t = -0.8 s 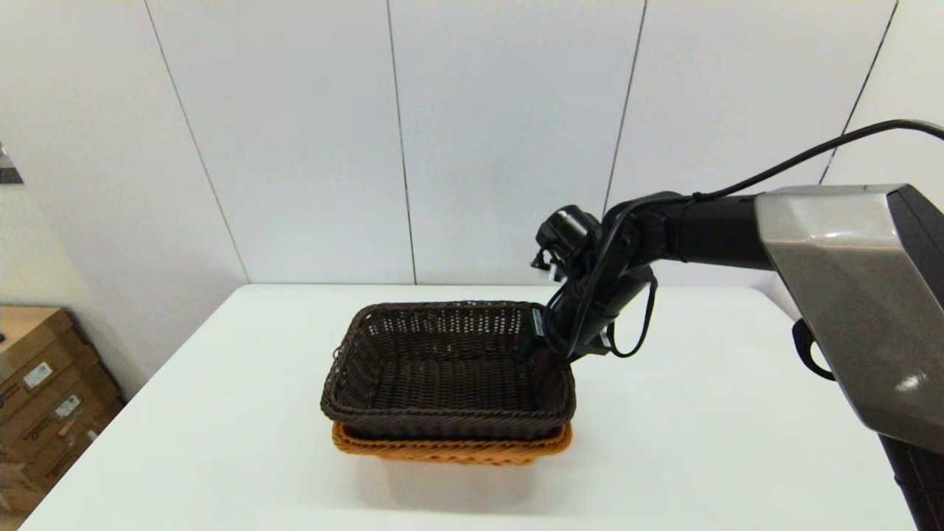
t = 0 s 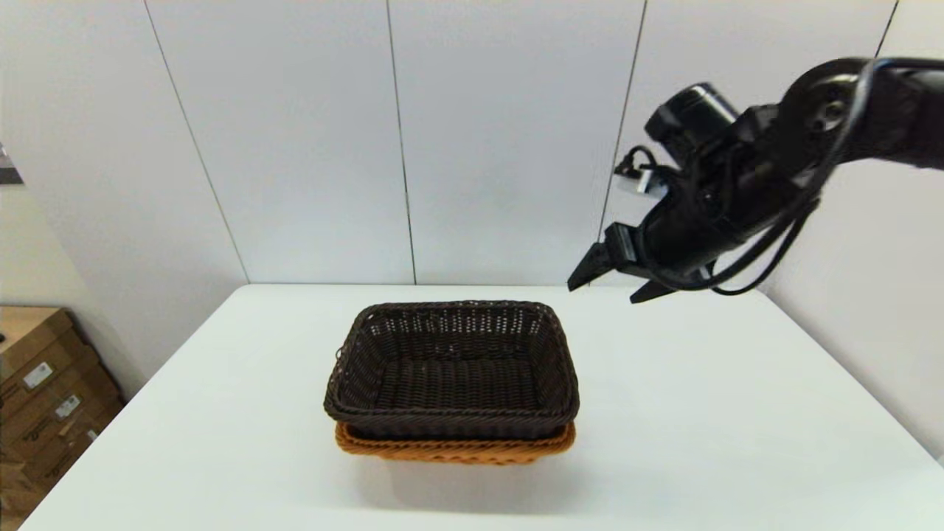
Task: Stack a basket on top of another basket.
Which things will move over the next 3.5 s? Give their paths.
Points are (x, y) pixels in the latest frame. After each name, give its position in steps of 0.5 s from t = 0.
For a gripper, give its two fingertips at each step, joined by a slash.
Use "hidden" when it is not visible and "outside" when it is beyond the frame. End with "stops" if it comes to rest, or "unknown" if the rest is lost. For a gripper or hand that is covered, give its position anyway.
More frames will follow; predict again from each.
robot's right gripper: (570, 285)/(629, 297) (742, 291)/(812, 305) outside outside outside outside outside outside

